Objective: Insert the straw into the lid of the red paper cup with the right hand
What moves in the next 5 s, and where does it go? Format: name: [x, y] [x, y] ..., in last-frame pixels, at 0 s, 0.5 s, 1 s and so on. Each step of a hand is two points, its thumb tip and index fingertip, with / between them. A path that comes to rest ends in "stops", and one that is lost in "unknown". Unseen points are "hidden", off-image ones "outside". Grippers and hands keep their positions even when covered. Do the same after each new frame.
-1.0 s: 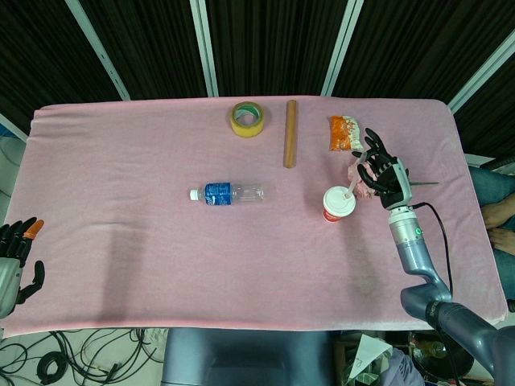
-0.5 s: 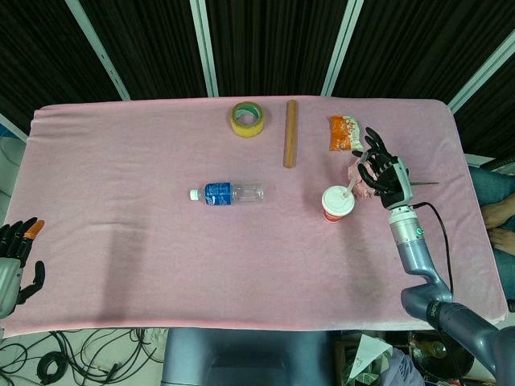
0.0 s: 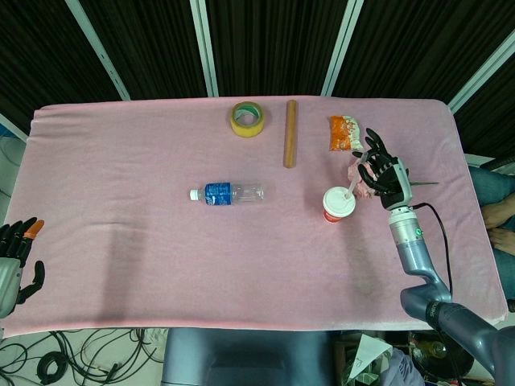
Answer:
translucent straw: [356, 175] [356, 175] [358, 179] [359, 184] [360, 188] [358, 192] [354, 196] [351, 199] stops
right robot hand: [360, 165]/[352, 153] [360, 165]/[353, 153] [362, 170]/[354, 158] [362, 175]/[354, 163] [363, 180]/[355, 169] [361, 185]/[353, 175] [358, 190]/[351, 180] [355, 194]/[349, 185] [353, 198]/[349, 187] [351, 201]/[356, 177] [382, 207]/[391, 183]

